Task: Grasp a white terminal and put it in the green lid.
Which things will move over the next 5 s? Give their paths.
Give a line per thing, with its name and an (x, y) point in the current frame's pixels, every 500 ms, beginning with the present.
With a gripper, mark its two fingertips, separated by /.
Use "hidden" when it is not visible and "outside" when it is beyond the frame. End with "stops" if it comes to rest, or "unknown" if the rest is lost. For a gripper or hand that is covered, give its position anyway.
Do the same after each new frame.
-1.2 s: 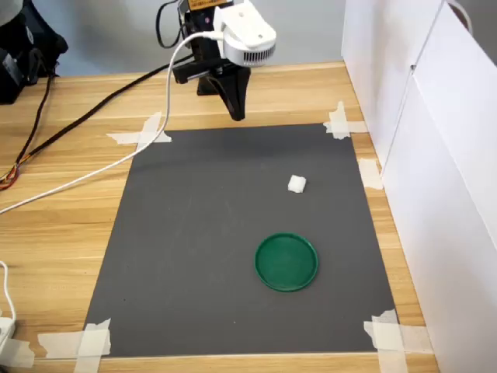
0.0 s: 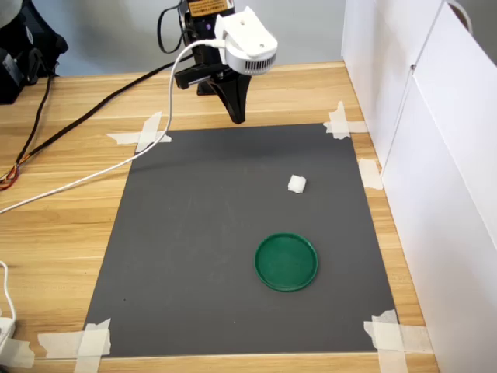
gripper: (239, 120)/(239, 120) (231, 125)/(231, 125) (219, 155)/(219, 155) (249, 178)/(249, 178) (288, 147)/(285, 153) (294, 127)/(283, 161) (304, 135)/(290, 169) (308, 152)/(296, 184) (306, 160)/(293, 192) (306, 165)/(293, 196) (300, 175)/(293, 190)

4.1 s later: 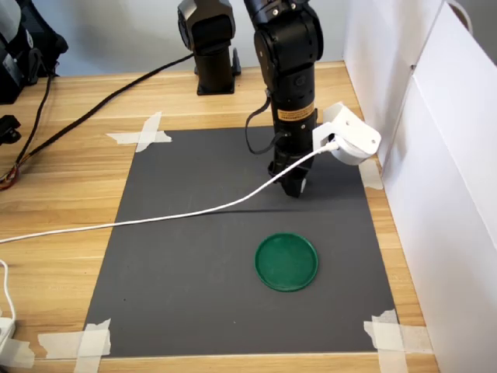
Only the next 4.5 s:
white terminal: (297, 184) (301, 183) (306, 181) (315, 182) (300, 221) (287, 252) (284, 260) (280, 268) stops
gripper: (307, 161)/(293, 193) (305, 167)/(293, 195) (300, 174)/(293, 189) (317, 172)/(308, 189) (303, 221)/(289, 239) (293, 239)/(279, 257) (296, 234)/(274, 262) (290, 173)/(278, 180) outside (190, 69)/(190, 70)

